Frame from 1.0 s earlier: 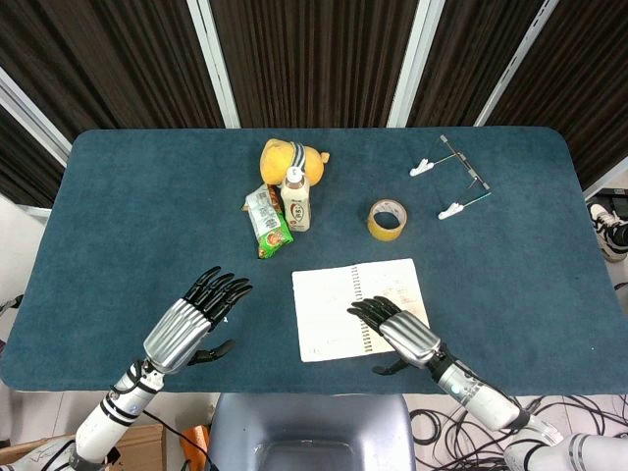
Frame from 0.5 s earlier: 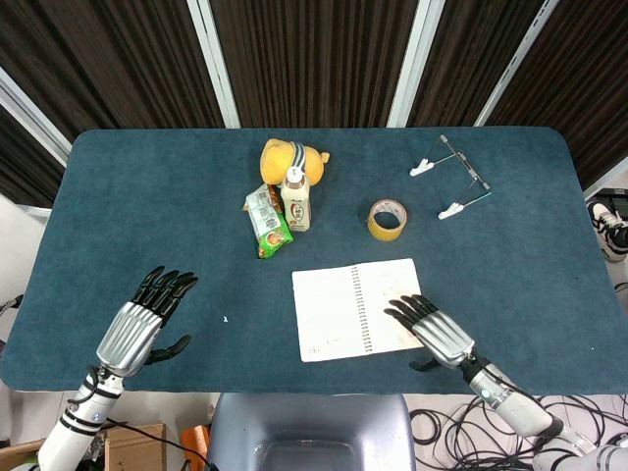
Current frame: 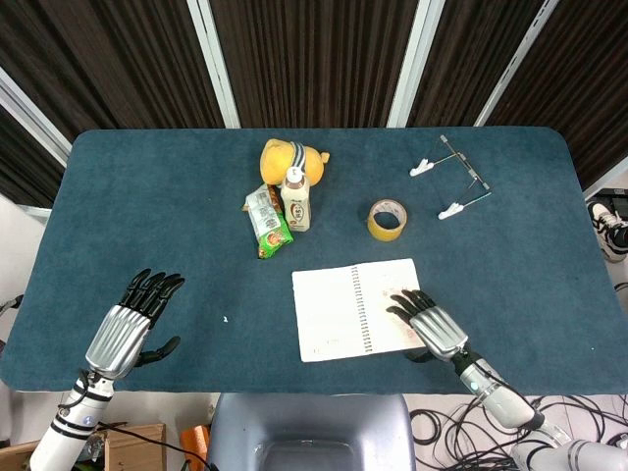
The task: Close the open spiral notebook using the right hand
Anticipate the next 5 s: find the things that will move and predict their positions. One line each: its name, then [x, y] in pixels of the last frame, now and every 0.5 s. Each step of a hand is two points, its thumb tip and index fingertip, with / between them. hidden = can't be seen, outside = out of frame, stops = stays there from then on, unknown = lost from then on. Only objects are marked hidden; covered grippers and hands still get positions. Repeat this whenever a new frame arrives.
spiral notebook: [359, 309] [357, 307] [352, 300] [352, 297] [367, 296] [364, 306] [357, 313] stops
left robot hand: [179, 338]/[185, 280] [181, 337]/[187, 279] [182, 337]/[187, 278] [179, 336]/[183, 278] [176, 337]/[180, 278] [179, 339]/[184, 280] [177, 339]/[180, 280] [168, 339]/[170, 280] [163, 340]/[166, 280] [137, 340]/[137, 280] [99, 342]/[94, 282]
right robot hand: [405, 354]/[386, 310] [404, 346]/[390, 307] [403, 330]/[391, 300] [400, 316]/[395, 301] [403, 316]/[398, 301] [373, 338]/[363, 322] [343, 356]/[322, 334] [363, 331]/[336, 307] [381, 332]/[353, 302] [401, 328]/[379, 287] [442, 312]/[429, 253]

